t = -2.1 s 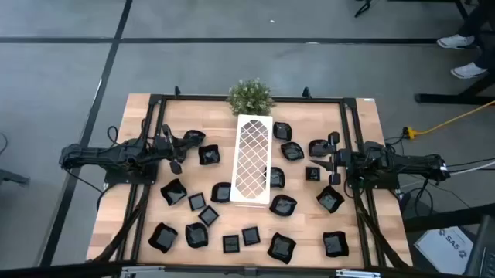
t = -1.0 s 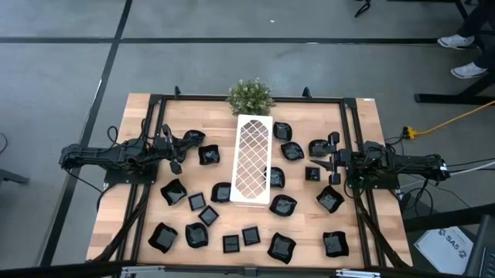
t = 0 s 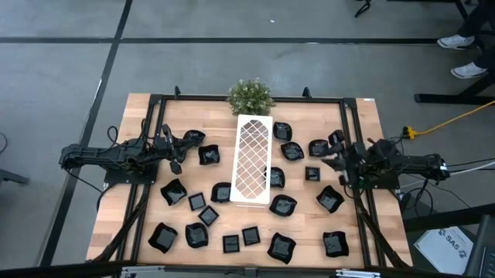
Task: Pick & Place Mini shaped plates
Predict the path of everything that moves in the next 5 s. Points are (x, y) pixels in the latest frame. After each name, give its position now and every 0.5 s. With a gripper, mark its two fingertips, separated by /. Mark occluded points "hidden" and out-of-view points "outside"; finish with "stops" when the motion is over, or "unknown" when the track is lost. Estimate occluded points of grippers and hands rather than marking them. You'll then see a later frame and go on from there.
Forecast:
black rounded mini plate: (292, 151) (292, 151) (292, 151) (292, 151) (292, 151) (292, 151) (292, 151) (292, 151) (292, 151) (295, 147) (299, 143)
robot's right gripper: (322, 160)/(320, 155) (309, 154)/(309, 149) (297, 158)/(297, 153) (294, 163)/(293, 158) (293, 166)/(292, 161) (295, 165)/(295, 160) (296, 161)/(295, 156) (293, 162)/(293, 157) (292, 161)/(292, 160) (292, 160)/(292, 160) (299, 155)/(299, 155)

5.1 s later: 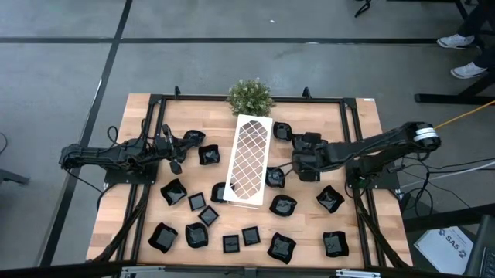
black rounded mini plate: (300, 142) (299, 127) (280, 123) (261, 132) (256, 135) stops
robot's right gripper: (299, 152)/(299, 152) (298, 137)/(298, 137) (282, 135)/(282, 135) (266, 146)/(266, 146) (262, 143)/(262, 143) (262, 142)/(262, 142) (263, 144)/(262, 140) (263, 142)/(262, 136) (278, 156)/(278, 149) (291, 158)/(292, 151) (291, 158)/(292, 152)

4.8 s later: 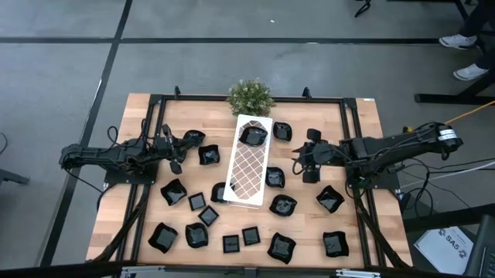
black square mini plate: (312, 174) (312, 174) (312, 174) (312, 174) (312, 174) hidden (312, 174) (312, 174) (312, 172) (310, 174) (306, 166)
robot's right gripper: (291, 158)/(292, 152) (289, 161)/(290, 154) (297, 167)/(297, 161) (310, 164)/(311, 158) (314, 163)/(316, 158) (308, 173)/(310, 167) (308, 183)/(309, 177) (308, 185)/(308, 179) (307, 179)/(307, 178) (305, 179)/(305, 178) (303, 169)/(303, 169)

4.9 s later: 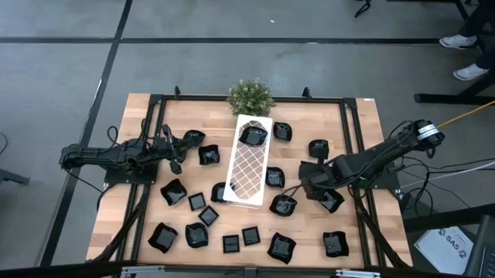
black square mini plate: (308, 168) (298, 158) (284, 158) (273, 165) (264, 169) (256, 173) (248, 177) (249, 180) (246, 173) (247, 164) (250, 158)
robot's right gripper: (304, 172)/(304, 172) (297, 164)/(297, 164) (285, 165)/(285, 165) (277, 173)/(277, 173) (271, 177)/(271, 177) (254, 172)/(254, 172) (253, 182)/(253, 182) (254, 185)/(253, 185) (250, 181)/(250, 181) (251, 164)/(251, 164) (252, 163)/(252, 163)

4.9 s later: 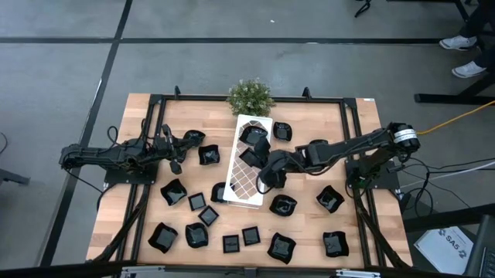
robot's right gripper: (252, 163)/(252, 163) (252, 167)/(252, 166) (253, 169)/(251, 164) (261, 175)/(257, 167) (276, 176)/(273, 168) (287, 176)/(284, 168) (292, 182)/(290, 173) (291, 199)/(289, 191) (295, 225)/(291, 217) (314, 222)/(315, 215) (321, 214)/(325, 208)

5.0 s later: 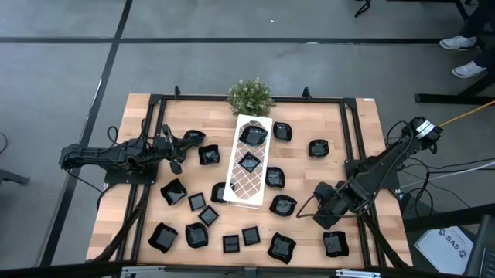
black wavy mini plate: hidden (330, 199) (329, 198) (323, 192) (303, 184) (276, 186) (256, 190) (246, 189) (240, 189) stops
robot's right gripper: (321, 214)/(325, 208) (322, 214)/(327, 208) (324, 212)/(325, 210) (322, 202)/(322, 202) (305, 190)/(305, 189) (283, 196)/(283, 195) (266, 192)/(266, 192) (252, 188)/(252, 187) (250, 191)/(250, 191) (249, 188)/(249, 188) (248, 188)/(248, 187)

